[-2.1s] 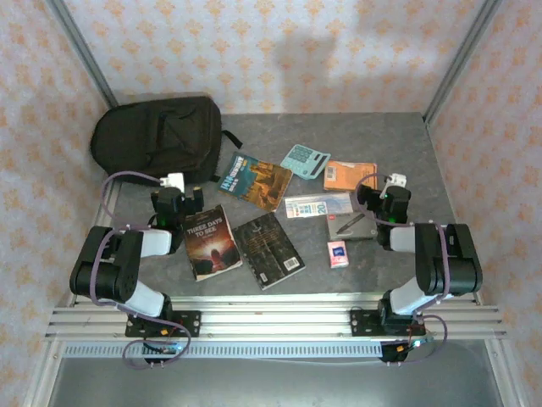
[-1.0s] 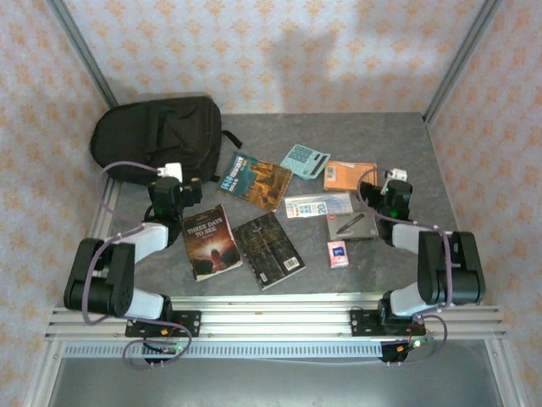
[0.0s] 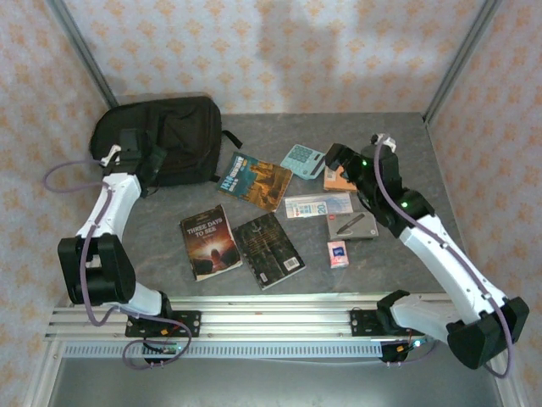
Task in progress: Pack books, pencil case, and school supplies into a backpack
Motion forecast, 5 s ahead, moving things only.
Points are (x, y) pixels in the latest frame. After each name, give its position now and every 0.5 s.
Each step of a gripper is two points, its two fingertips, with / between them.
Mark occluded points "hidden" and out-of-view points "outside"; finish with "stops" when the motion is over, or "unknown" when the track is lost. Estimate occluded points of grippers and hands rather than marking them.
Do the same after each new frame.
black backpack: (158, 140) (158, 139) (158, 136) (173, 132) (220, 138) (254, 150) (253, 153) (263, 150) (270, 158) (276, 166) (278, 170)
blue and orange book: (256, 181) (256, 181) (256, 181) (258, 182) (272, 188) (291, 197) stops
light blue calculator: (305, 162) (305, 162) (305, 162) (305, 162) (313, 159) (324, 154) hidden (324, 153) hidden hidden hidden
orange notebook: (351, 176) (351, 176) (351, 176) (351, 176) (356, 176) (364, 176) stops
clear ruler set pouch: (318, 205) (318, 205) (318, 205) (320, 206) (329, 211) (340, 218) (344, 220) stops
grey notebook: (352, 226) (352, 226) (352, 226) (352, 226) (355, 229) (361, 235) stops
black pen: (351, 224) (351, 224) (351, 224) (351, 224) (354, 227) (361, 234) stops
pink tissue pack: (338, 254) (338, 254) (338, 254) (338, 254) (340, 260) (344, 270) stops
robot's left gripper: (144, 182)/(159, 156) (157, 182)/(162, 160) (162, 160)/(162, 160) (161, 121)/(161, 121) (221, 134)/(221, 134) (253, 173)/(253, 173) (247, 167)/(247, 167) (270, 188)/(286, 178) (184, 178)/(199, 166) (212, 187)/(215, 185) (217, 184)/(217, 184)
robot's right gripper: (327, 155)/(358, 161) (333, 159)/(359, 171) (335, 156)/(359, 167) (328, 154)/(350, 164) (318, 160)/(340, 170) (299, 169)/(310, 180) (292, 140)/(293, 140) (318, 145)/(318, 145) (319, 147)/(320, 147) (319, 151)/(319, 151) (332, 135)/(349, 140)

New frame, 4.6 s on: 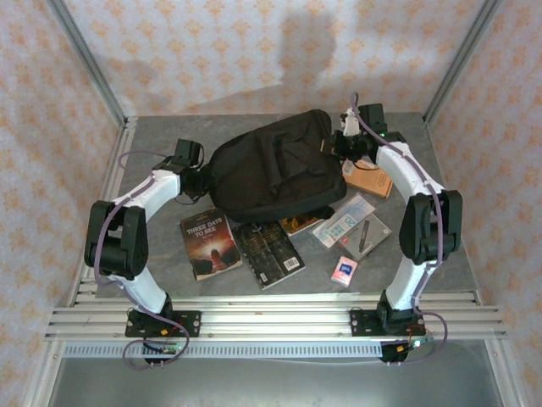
light blue calculator: hidden hidden hidden (324, 152) (323, 151) (323, 151) hidden hidden hidden (315, 148) (314, 147)
robot's left gripper: (214, 186)/(215, 185) (219, 184)/(219, 184) (220, 185)/(220, 185) (218, 184)/(218, 184) (218, 184)/(218, 184) (218, 184)/(218, 184) (217, 181)/(218, 181) (209, 171)/(226, 162) (253, 194)/(266, 194) (264, 212)/(276, 213) (270, 214)/(278, 216)
robot's right gripper: (318, 148)/(320, 148) (337, 136)/(353, 143) (313, 188)/(325, 209) (294, 198)/(298, 206) (299, 202)/(307, 216) (290, 203)/(299, 221) (291, 204)/(291, 204) (291, 188)/(292, 188) (288, 198)/(288, 198) (284, 206)/(285, 206) (282, 204)/(283, 204)

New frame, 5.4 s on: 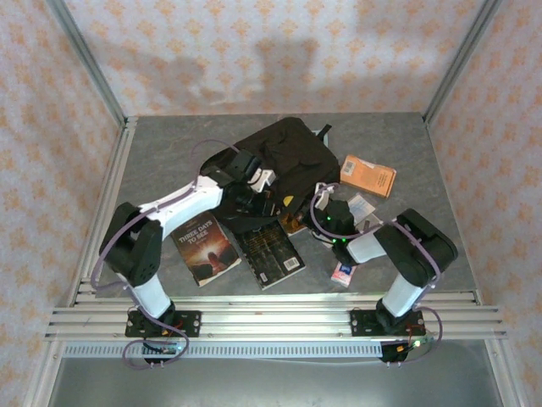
black backpack: (274, 174) (275, 176) (275, 176) (274, 176) (275, 176) (277, 177) (278, 177) (278, 176) (278, 177) (281, 177) (286, 175)
robot's left gripper: (272, 213)/(272, 213) (263, 205)/(263, 205) (273, 214)/(283, 216) (282, 215)/(282, 215) (276, 213)/(276, 213) (270, 213)/(277, 214) (278, 214)/(287, 216) (287, 212)/(294, 213) (290, 213)/(290, 213) (281, 210)/(281, 210) (261, 208)/(261, 208)
robot's right gripper: (283, 203)/(283, 203) (285, 203)/(286, 203) (285, 203)/(285, 203) (285, 203)/(286, 203) (290, 204)/(290, 204) (291, 203)/(291, 203) (290, 201)/(290, 201) (290, 200)/(290, 200) (291, 200)/(291, 200) (294, 199)/(295, 199) (300, 199)/(301, 199)

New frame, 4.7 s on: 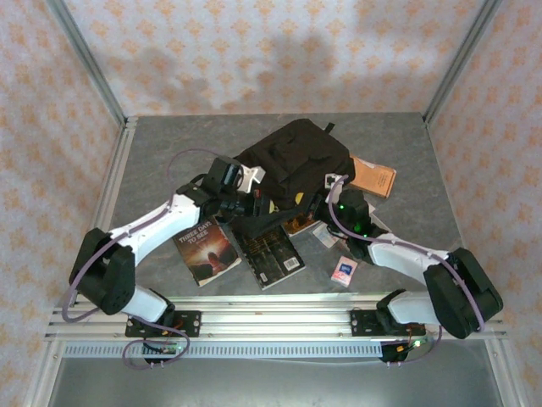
robot's left gripper: (273, 210)/(273, 210) (255, 209)/(255, 209) (255, 199)/(266, 198) (242, 213)/(255, 208) (246, 216)/(257, 207) (257, 230)/(265, 222) (260, 227)/(271, 217) (258, 236)/(266, 231) (256, 234)/(257, 233) (248, 214)/(255, 209) (261, 216)/(271, 207)
robot's right gripper: (296, 198)/(296, 198) (304, 201)/(305, 201) (298, 204)/(302, 203) (296, 199)/(315, 208) (290, 223)/(293, 225) (290, 230)/(290, 230) (292, 228)/(292, 228) (290, 218)/(290, 218) (289, 215)/(289, 215) stops

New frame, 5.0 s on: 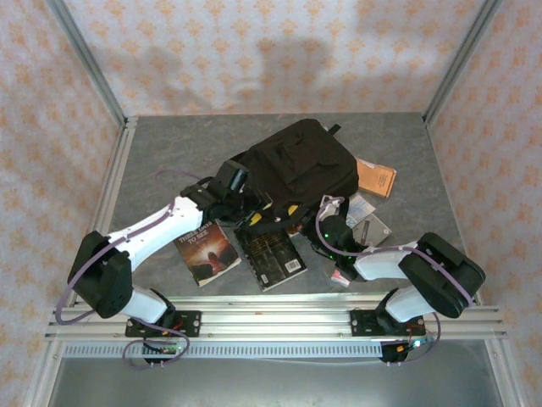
black backpack: (290, 176) (290, 176) (289, 176) (289, 176) (289, 176) (288, 176) (286, 174) (283, 171) (281, 171) (283, 170) (283, 165)
robot's left gripper: (261, 216)/(271, 207) (266, 206)/(275, 197) (262, 218)/(272, 208) (264, 221)/(274, 211) (269, 222)/(274, 217) (271, 217)/(271, 217) (265, 206)/(265, 206) (261, 207)/(261, 207) (259, 204)/(259, 204) (251, 206)/(251, 206) (243, 206)/(243, 206)
robot's right gripper: (288, 211)/(288, 211) (288, 210)/(288, 210) (288, 212)/(288, 212) (287, 211)/(287, 211) (286, 212)/(286, 212) (286, 211)/(286, 211) (278, 199)/(294, 204) (299, 188)/(315, 198) (303, 199)/(303, 199) (304, 198)/(304, 198) (315, 188)/(315, 188)

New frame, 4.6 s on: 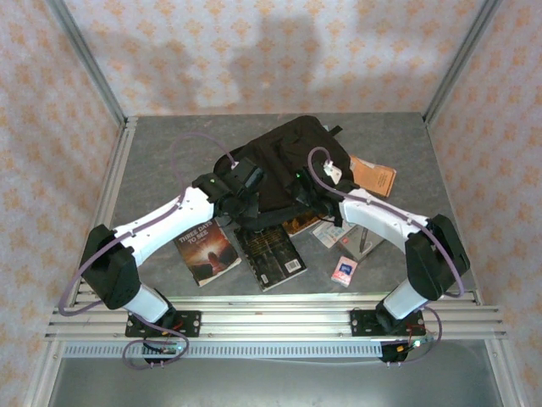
black backpack: (283, 170) (283, 164) (283, 158) (284, 153) (285, 153) (287, 153) (278, 159) stops
robot's left gripper: (249, 207)/(249, 207) (242, 206)/(242, 206) (265, 198)/(265, 198) (239, 186)/(242, 185) (234, 182)/(248, 179) (240, 194)/(253, 191) (238, 213)/(250, 209) (240, 216)/(247, 214) (242, 209)/(242, 209) (238, 199)/(238, 199) (235, 194)/(235, 194)
robot's right gripper: (306, 196)/(306, 196) (318, 184)/(318, 184) (303, 158)/(315, 161) (311, 166)/(325, 173) (275, 187)/(290, 196) (277, 198)/(287, 204) (271, 210)/(281, 214) (272, 210)/(277, 213) (272, 210)/(274, 210) (270, 208)/(272, 209) (270, 205)/(271, 205)

